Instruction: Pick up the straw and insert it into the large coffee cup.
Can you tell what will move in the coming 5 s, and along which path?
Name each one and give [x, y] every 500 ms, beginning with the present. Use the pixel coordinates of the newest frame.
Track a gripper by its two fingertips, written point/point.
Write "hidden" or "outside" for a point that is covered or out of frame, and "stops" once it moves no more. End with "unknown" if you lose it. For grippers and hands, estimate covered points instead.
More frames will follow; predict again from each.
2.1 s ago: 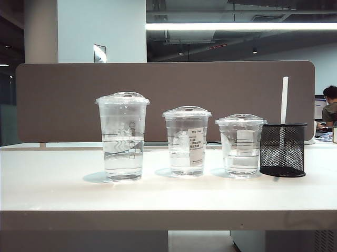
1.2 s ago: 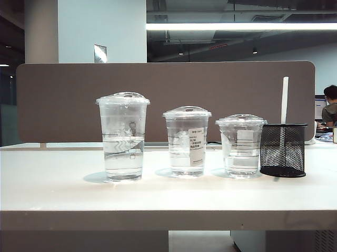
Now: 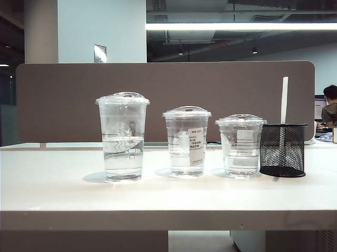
white straw: [283, 124] [283, 124] [283, 124] [283, 124] [283, 124] [282, 124] [275, 111] [239, 43] [175, 15] [137, 43] [140, 51]
black mesh pen holder: [283, 150] [283, 150] [283, 150] [283, 150] [283, 150] [283, 150] [279, 150] [270, 148] stops
black robot gripper: outside outside outside outside [292, 84]/[318, 83] [277, 97]/[295, 95] [272, 83]/[277, 82] [271, 44]/[276, 44] outside outside [137, 7]/[142, 8]

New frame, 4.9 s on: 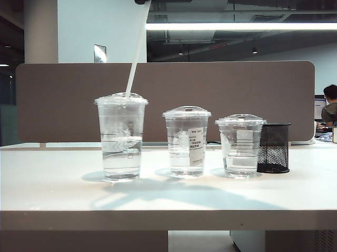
white straw: [138, 47] [144, 65] [140, 96] [138, 120] stops
large clear lidded cup: [122, 136] [141, 135] stops
black robot gripper: [137, 2]/[142, 2] [136, 25]/[141, 26] [131, 45]/[144, 48] [122, 44]/[153, 51] outside outside [288, 104]/[324, 105] [305, 169]/[334, 167] outside outside outside

